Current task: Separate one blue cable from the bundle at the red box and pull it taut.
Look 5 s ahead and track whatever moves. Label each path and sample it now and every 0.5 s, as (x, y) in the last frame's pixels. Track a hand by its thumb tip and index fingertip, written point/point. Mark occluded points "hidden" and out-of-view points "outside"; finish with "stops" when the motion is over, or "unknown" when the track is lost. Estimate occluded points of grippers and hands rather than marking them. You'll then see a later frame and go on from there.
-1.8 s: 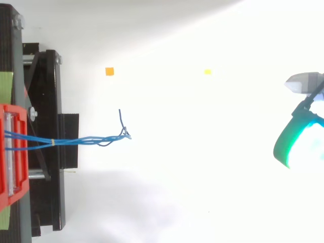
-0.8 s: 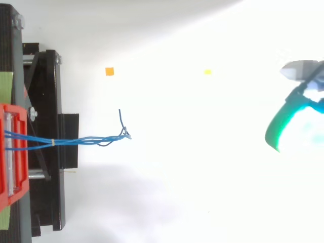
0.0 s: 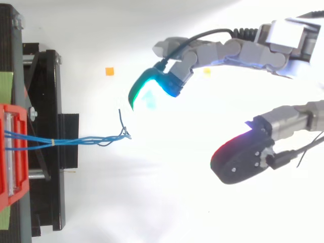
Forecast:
five-fingered robot hand: (210, 164)/(140, 112) (164, 158)/(113, 115) (129, 152)/(93, 117) (115, 151)/(83, 126) (101, 151)/(72, 134) (95, 155)/(68, 143) (90, 161)/(66, 151) (88, 164)/(69, 156) (85, 167)/(67, 159) (78, 170)/(61, 162) (73, 168)/(58, 163)

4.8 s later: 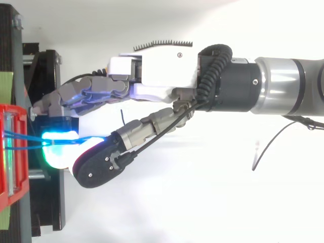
blue cable: (71, 140) (73, 135) (74, 131) (75, 131) (75, 130) (76, 130) (78, 131) (79, 132) (79, 134) (79, 136) (79, 139)
blue cable: (72, 142) (73, 137) (74, 134) (75, 133) (75, 132) (76, 133) (77, 134) (78, 135) (78, 137) (78, 140) (78, 142)
blue cable: (72, 143) (73, 139) (74, 136) (75, 135) (75, 134) (76, 135) (77, 136) (78, 137) (78, 139) (78, 142) (77, 145)
five-fingered robot hand: (73, 172)/(58, 165) (71, 162)/(58, 160) (70, 153)/(59, 156) (71, 153)/(60, 154) (72, 153)/(62, 152) (74, 154)/(64, 151) (77, 156)/(67, 153) (70, 147)/(67, 153) (75, 155)/(68, 154) (80, 163)/(70, 155) (85, 170)/(73, 157)

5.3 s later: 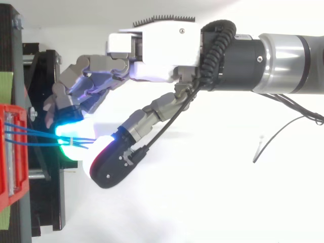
blue cable: (79, 139) (81, 139) (81, 139) (82, 139) (82, 138) (82, 137) (82, 137) (82, 136) (82, 131) (83, 129) (84, 127)
blue cable: (78, 142) (79, 142) (80, 142) (80, 142) (80, 142) (80, 141) (80, 141) (80, 140) (80, 135) (80, 133) (81, 131)
blue cable: (77, 145) (79, 145) (79, 145) (79, 145) (79, 144) (79, 143) (79, 143) (79, 142) (79, 138) (80, 136) (81, 134)
five-fingered robot hand: (90, 173)/(76, 156) (87, 167)/(76, 157) (90, 170)/(78, 157) (94, 174)/(79, 157) (93, 174)/(80, 157) (92, 172)/(82, 157) (95, 173)/(83, 156) (89, 167)/(83, 155) (92, 164)/(84, 151) (99, 166)/(87, 149) (96, 159)/(88, 149)

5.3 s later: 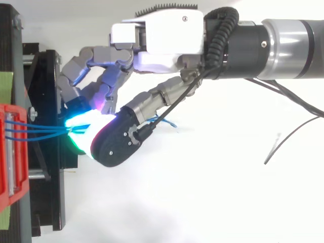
blue cable: (81, 132) (81, 132) (80, 132) (80, 132) (80, 132) (80, 133) (80, 133) (80, 135) (80, 137) (79, 140) (79, 142)
five-fingered robot hand: (92, 152)/(88, 149) (100, 159)/(87, 146) (101, 159)/(86, 144) (94, 153)/(84, 145) (91, 153)/(84, 144) (90, 152)/(84, 145) (89, 151)/(84, 145) (100, 159)/(86, 144) (104, 161)/(88, 145) stops

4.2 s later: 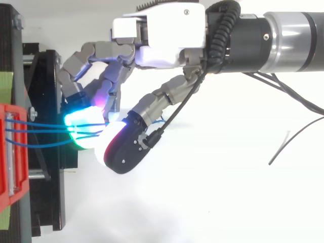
blue cable: (84, 126) (84, 125) (84, 125) (84, 125) (84, 121) (83, 120) stops
blue cable: (81, 133) (80, 133) (80, 134) (79, 135) (78, 139) (76, 142) (75, 145) (74, 147) stops
blue cable: (79, 138) (79, 141) (78, 143) (78, 145) (77, 147) (75, 151) (74, 154) stops
five-fingered robot hand: (103, 159)/(88, 145) (104, 160)/(88, 144) (105, 161)/(88, 144) (106, 161)/(89, 144) (101, 151)/(91, 142) (97, 143)/(90, 141) (93, 136)/(89, 141) (91, 136)/(89, 140) (89, 127)/(88, 140) (87, 127)/(87, 140) (89, 135)/(88, 139)

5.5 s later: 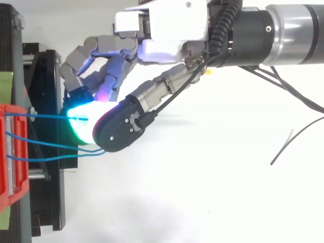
blue cable: (82, 119) (83, 117) (83, 114) stops
five-fingered robot hand: (94, 139)/(91, 140) (94, 134)/(91, 138) (95, 130)/(91, 136) (96, 128)/(92, 136) (98, 127)/(93, 135) (98, 126)/(94, 135) (98, 126)/(94, 134) (98, 126)/(94, 134) (98, 125)/(94, 133) (99, 122)/(94, 131) (98, 120)/(93, 129)

